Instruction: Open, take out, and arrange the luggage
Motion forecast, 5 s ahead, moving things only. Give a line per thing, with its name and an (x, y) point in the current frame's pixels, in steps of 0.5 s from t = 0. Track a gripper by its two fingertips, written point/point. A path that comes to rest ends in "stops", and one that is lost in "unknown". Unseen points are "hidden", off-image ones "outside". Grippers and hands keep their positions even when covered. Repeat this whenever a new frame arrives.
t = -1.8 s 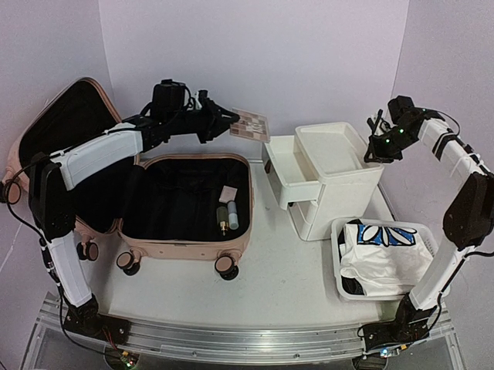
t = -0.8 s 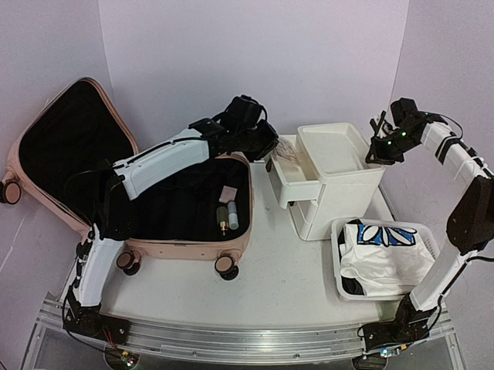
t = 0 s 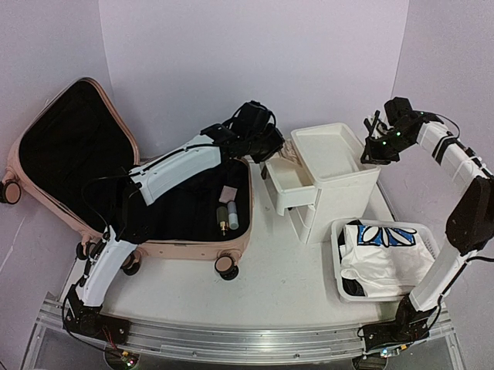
eyeshadow palette: (289, 153) (287, 167) stops
small pink compact: (228, 194) (228, 194) (228, 194) (228, 194) (228, 194) (227, 195) (225, 191) (219, 179) (260, 161) (296, 152) (297, 165)
robot's left gripper: (276, 146)/(280, 144) (267, 150)/(280, 142) (223, 134)/(241, 131) (213, 191)/(227, 187) (222, 188)/(239, 190) (220, 193)/(236, 198) (221, 193)/(234, 198) (217, 183)/(230, 188) (230, 126)/(243, 128) (297, 151)/(305, 159) (297, 165)/(304, 175)

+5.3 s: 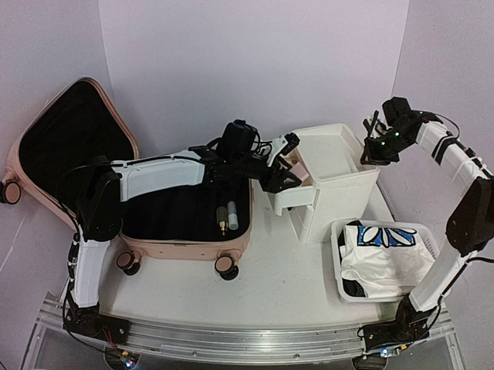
small pink compact: (298, 173) (292, 182) (290, 183) (290, 183) hidden hidden hidden hidden hidden hidden hidden
white drawer cabinet: (332, 181) (332, 181) (332, 181) (331, 181) (330, 181) (327, 182) (324, 184) stops
white top drawer: (289, 176) (289, 176) (289, 176) (296, 174) (317, 170) (319, 170) (315, 172) stops
white middle drawer: (320, 191) (320, 191) (320, 191) (319, 191) (318, 191) (316, 193) (312, 194) stops
robot's left gripper: (292, 171)/(299, 183) (287, 167)/(297, 183) (256, 153)/(263, 155) (255, 177)/(264, 175) (281, 177)/(293, 174) (284, 179)/(298, 177) (263, 174)/(272, 186) (278, 197)/(284, 209) (283, 193)/(287, 200) stops

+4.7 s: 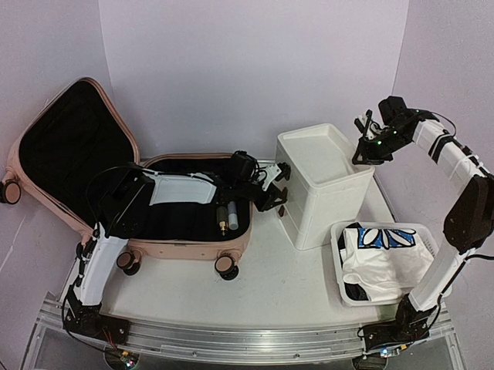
light blue bottle: (232, 215) (232, 215) (232, 215) (232, 215) (232, 215) (232, 216) (232, 216) (233, 216) (243, 198) (253, 179) (264, 163)
white top drawer: (313, 173) (314, 173) (317, 171) (319, 169) stops
white middle drawer: (310, 195) (310, 194) (299, 195) (291, 195) stops
robot's left gripper: (281, 194)/(286, 201) (282, 197)/(282, 197) (267, 186)/(267, 186) (256, 188)/(256, 188) (232, 170)/(248, 177) (224, 204)/(238, 201) (227, 211)/(242, 207) (227, 212)/(239, 210) (229, 214)/(237, 213) (221, 180)/(230, 178) (265, 164)/(272, 158)

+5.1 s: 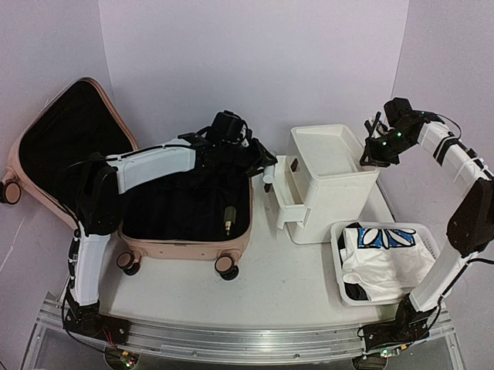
light blue bottle: (269, 167) (284, 179) (287, 195) hidden hidden hidden hidden hidden hidden hidden hidden
white top drawer: (323, 167) (323, 167) (323, 167) (323, 167) (323, 167) (323, 167) (323, 167) (323, 167) (323, 169) (326, 168) (338, 165)
white middle drawer: (293, 191) (293, 191) (293, 191) (295, 191) (299, 190) (312, 189) (313, 189) (313, 189) (313, 191) (316, 191) (326, 188)
robot's left gripper: (269, 168)/(276, 162) (282, 180)/(290, 173) (275, 177)/(288, 168) (247, 165)/(253, 164) (263, 189)/(276, 187) (276, 192)/(292, 189) (238, 174)/(254, 174) (210, 198)/(226, 196) (207, 214)/(224, 212) (269, 192)/(280, 196) (285, 202)/(292, 213)
robot's right gripper: (362, 163)/(366, 163) (362, 163)/(366, 163) (362, 163)/(366, 163) (362, 163)/(366, 163) (362, 163)/(366, 163) (361, 163)/(366, 163) (361, 163)/(366, 164) (362, 163)/(366, 164) (363, 163)/(367, 164) (366, 164)/(370, 164) (377, 163)/(380, 164)

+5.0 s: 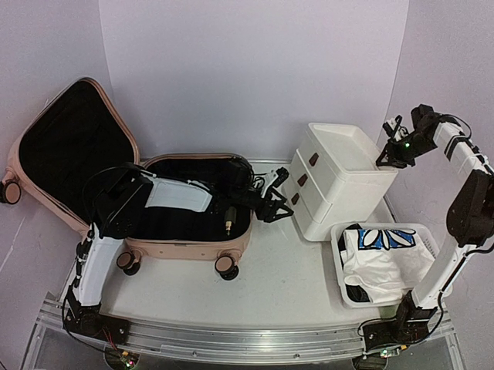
white bottom drawer: (319, 207) (319, 207) (319, 207) (319, 207) (319, 207) (319, 208) (319, 208) (319, 208) (318, 208) (313, 209) (308, 209)
robot's left gripper: (286, 202)/(292, 213) (288, 194)/(297, 207) (290, 196)/(299, 207) (295, 203)/(298, 206) (287, 203)/(287, 203) (291, 193)/(298, 206) (295, 200)/(301, 211) (290, 196)/(299, 207) (294, 203)/(297, 206) (292, 205)/(292, 205) (278, 202)/(278, 202)

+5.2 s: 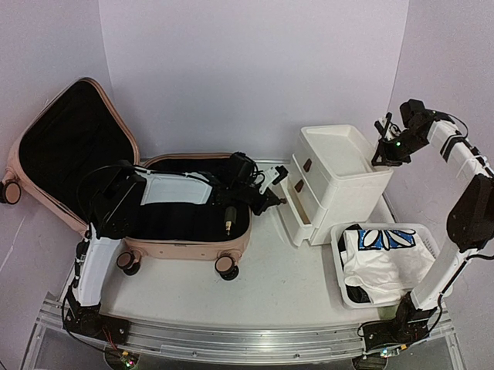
robot's left gripper: (277, 202)/(277, 202) (278, 204)/(278, 204) (273, 196)/(283, 207) (280, 184)/(298, 190) (310, 205)/(310, 205) (309, 216)/(309, 216) (301, 218)/(301, 218) (280, 214)/(287, 220) (219, 167)/(239, 170) (220, 213)/(235, 210) (223, 213)/(232, 211)

